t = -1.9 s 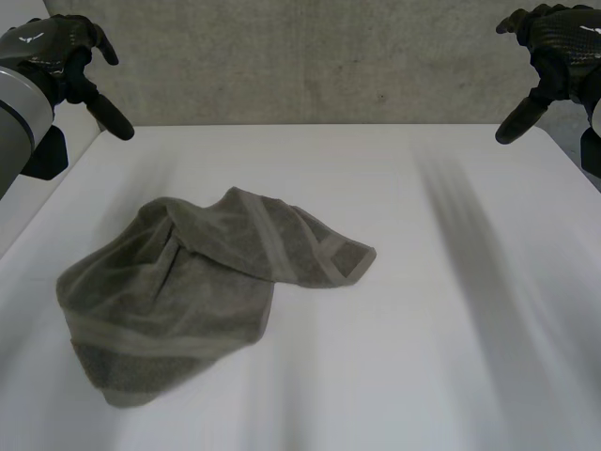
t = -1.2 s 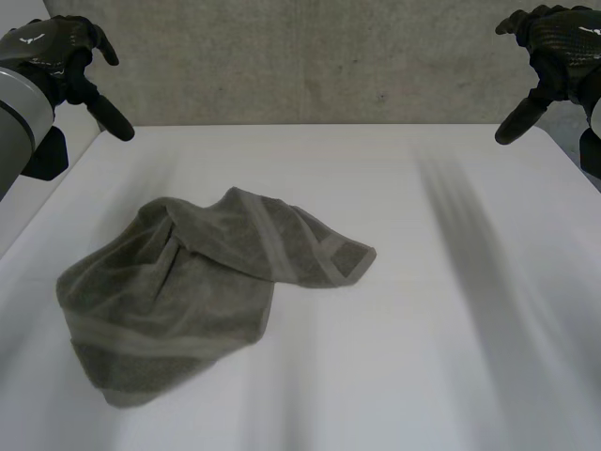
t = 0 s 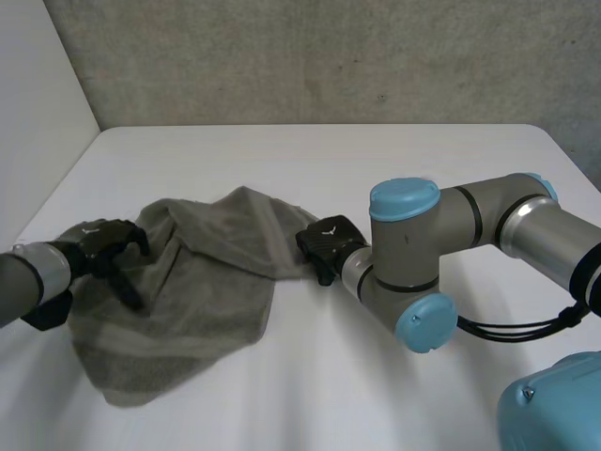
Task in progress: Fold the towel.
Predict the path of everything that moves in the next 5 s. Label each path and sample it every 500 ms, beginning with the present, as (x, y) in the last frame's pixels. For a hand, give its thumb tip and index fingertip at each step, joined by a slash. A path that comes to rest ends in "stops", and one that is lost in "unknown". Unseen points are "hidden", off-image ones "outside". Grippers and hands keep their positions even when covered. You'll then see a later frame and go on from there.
gray towel: (198, 287) (251, 282) (252, 282) (266, 278) (331, 266) (324, 291) (319, 291) (315, 285) (307, 262) (300, 239) (305, 235)
left hand: (139, 306)/(147, 253) (203, 374)/(240, 306) (192, 385)/(231, 324) (183, 319)/(208, 290) (149, 219)/(167, 185) (194, 355)/(234, 321) (212, 390)/(243, 359) (205, 361)/(227, 328) (190, 282)/(208, 258) (176, 203)/(190, 188) (178, 206)/(191, 194)
right hand: (324, 282)/(301, 252) (458, 223)/(446, 203) (460, 245)/(445, 225) (484, 226)/(468, 206) (522, 158)/(505, 145) (488, 232)/(472, 221) (485, 248)/(467, 234) (487, 252)/(464, 239) (484, 208)/(463, 196) (481, 165)/(461, 154) (480, 187)/(459, 174)

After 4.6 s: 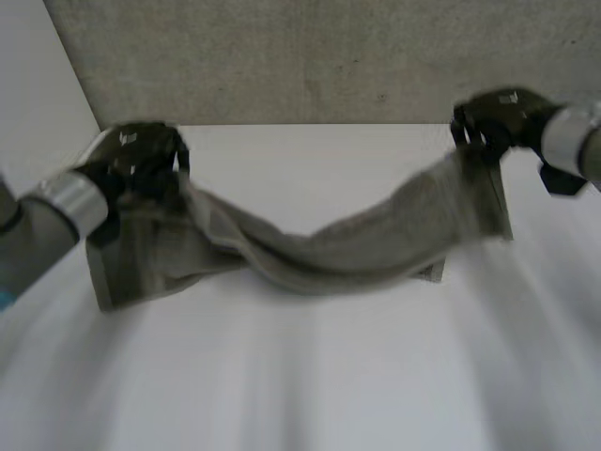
gray towel: (299, 235) (307, 235) (316, 235) (317, 235) (317, 235) (316, 235) (312, 235) (310, 234) (316, 235) stops
left hand: (173, 187)/(186, 174) (179, 211)/(192, 199) (185, 236)/(199, 224) (186, 243)/(200, 232) (186, 247)/(199, 235) stops
right hand: (480, 156)/(461, 146) (480, 194)/(459, 181) (481, 233)/(456, 216) (500, 254)/(466, 223) (523, 271)/(480, 223) (528, 278)/(482, 225) (507, 251)/(476, 215) (496, 243)/(476, 219) (495, 283)/(471, 250) (497, 275)/(472, 242) (500, 268)/(474, 234)

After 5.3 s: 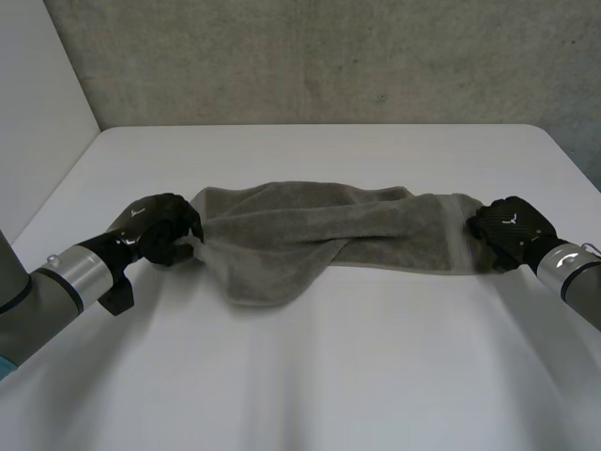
gray towel: (316, 236) (311, 235) (313, 230) (300, 228) (283, 189) (302, 146) (302, 223) (299, 234) stops
left hand: (190, 251)/(202, 239) (190, 251)/(202, 239) (181, 227)/(194, 216) (158, 167)/(172, 158) (151, 112)/(163, 100) (167, 130)/(178, 116) (178, 222)/(187, 198) (167, 223)/(173, 193) (211, 253)/(221, 221) (269, 293)/(285, 259) (250, 292)/(266, 259)
right hand: (499, 267)/(470, 229) (495, 259)/(473, 231) (503, 213)/(487, 194) (500, 152)/(487, 139) (472, 132)/(457, 117) (463, 140)/(449, 121) (482, 199)/(469, 181) (472, 229)/(456, 211) (463, 244)/(447, 226) (456, 254)/(441, 236) (456, 255)/(441, 237)

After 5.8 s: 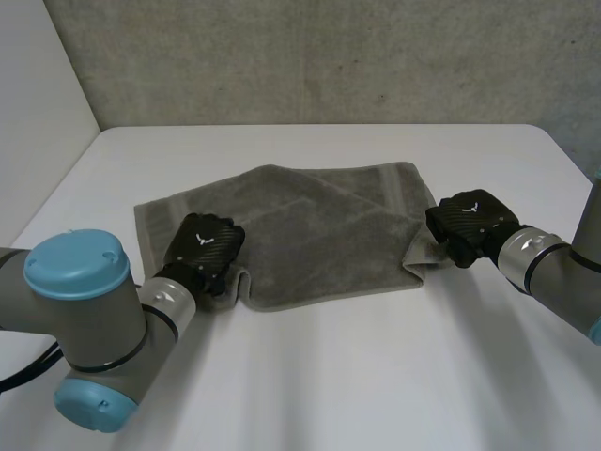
gray towel: (298, 236) (298, 236) (301, 222) (315, 141) (297, 181) (233, 199) (221, 196) (203, 193) (195, 204) stops
left hand: (219, 291)/(235, 257) (237, 295)/(254, 263) (222, 230)/(235, 198) (99, 42)/(116, 33) (148, 61)/(164, 52) (169, 165)/(174, 134) (167, 171)/(175, 139) (142, 108)/(156, 80) (128, 107)/(136, 82) stops
right hand: (454, 258)/(439, 240) (454, 262)/(439, 243) (470, 222)/(456, 205) (582, 39)/(572, 26) (478, 51)/(466, 52) (459, 152)/(444, 141) (380, 267)/(341, 196) (320, 256)/(292, 182) (292, 243)/(279, 176) (281, 253)/(276, 189) (266, 243)/(263, 203)

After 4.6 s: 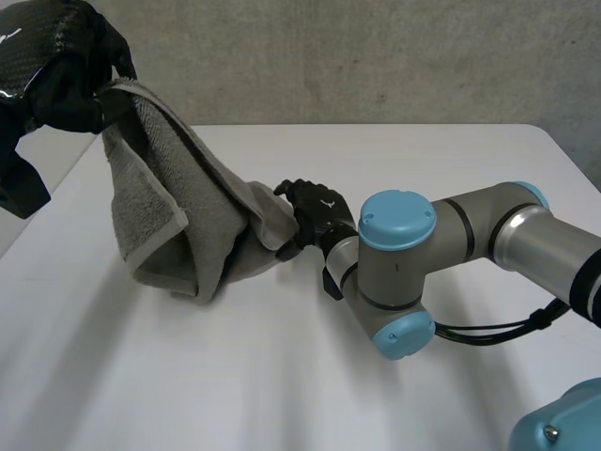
gray towel: (193, 206) (190, 205) (208, 219) (256, 255) (285, 277) (285, 277) (290, 210) (300, 127) (310, 176) (318, 213) (322, 207)
left hand: (126, 102)/(133, 79) (130, 105)/(137, 80) (145, 141)/(153, 116) (177, 227)/(185, 204) (184, 288)/(191, 266) (161, 298)/(166, 277) (109, 182)/(121, 164) (69, 59)/(85, 44) (134, 171)/(146, 150) (182, 258)/(190, 233) (159, 246)/(168, 218)
right hand: (280, 256)/(276, 193) (263, 240)/(260, 206) (284, 244)/(276, 225) (364, 276)/(343, 251) (413, 296)/(387, 269) (418, 297)/(394, 272) (465, 186)/(446, 168) (517, 65)/(502, 51) (484, 177)/(463, 156) (462, 264)/(437, 237) (485, 250)/(464, 224)

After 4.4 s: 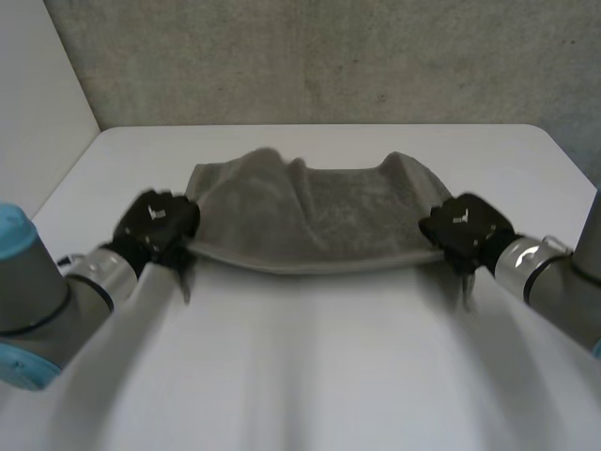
gray towel: (317, 214) (321, 208) (325, 203) (328, 212) (328, 232) (327, 233) (326, 234) (325, 235) (325, 235) (408, 238) (362, 241)
left hand: (187, 260)/(194, 236) (163, 248)/(172, 221) (140, 236)/(150, 206) (132, 216)/(143, 188) (143, 202)/(154, 174) (147, 214)/(159, 175) (151, 227)/(163, 176) (155, 241)/(168, 182) (159, 257)/(171, 196) (158, 257)/(170, 196) (159, 263)/(171, 202)
right hand: (457, 267)/(431, 240) (481, 253)/(458, 227) (504, 239)/(486, 214) (530, 214)/(510, 191) (541, 189)/(516, 158) (527, 185)/(505, 138) (513, 182)/(493, 117) (501, 208)/(481, 139) (490, 276)/(469, 225) (578, 223)/(581, 186) (302, 223)/(290, 193)

